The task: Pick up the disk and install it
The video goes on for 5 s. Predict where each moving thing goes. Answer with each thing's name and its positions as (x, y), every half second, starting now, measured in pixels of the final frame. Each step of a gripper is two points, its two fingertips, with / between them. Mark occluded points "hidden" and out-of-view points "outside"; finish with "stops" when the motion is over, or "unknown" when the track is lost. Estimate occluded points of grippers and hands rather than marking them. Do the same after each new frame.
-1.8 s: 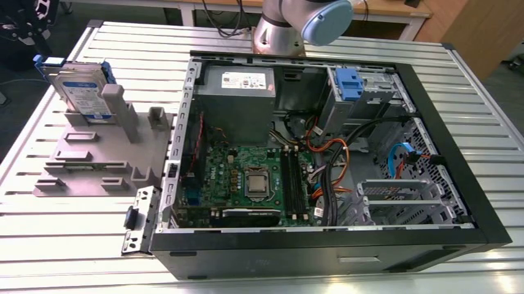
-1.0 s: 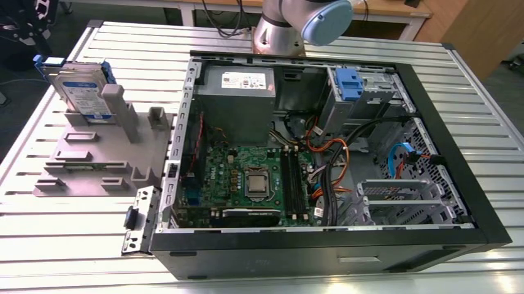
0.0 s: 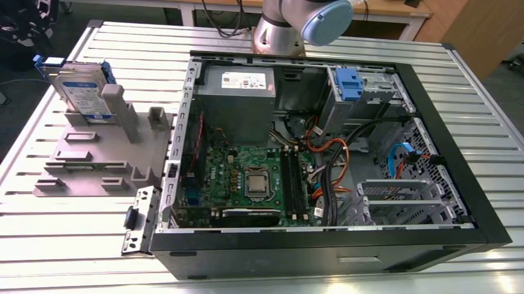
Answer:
gripper: (51, 52)/(47, 54) (54, 50)/(43, 56) (55, 49)/(42, 58) (57, 46)/(38, 60) (57, 46)/(39, 62) (56, 48)/(39, 64) (57, 50)/(40, 66) (56, 51)/(41, 68) (57, 50)/(44, 67) stops

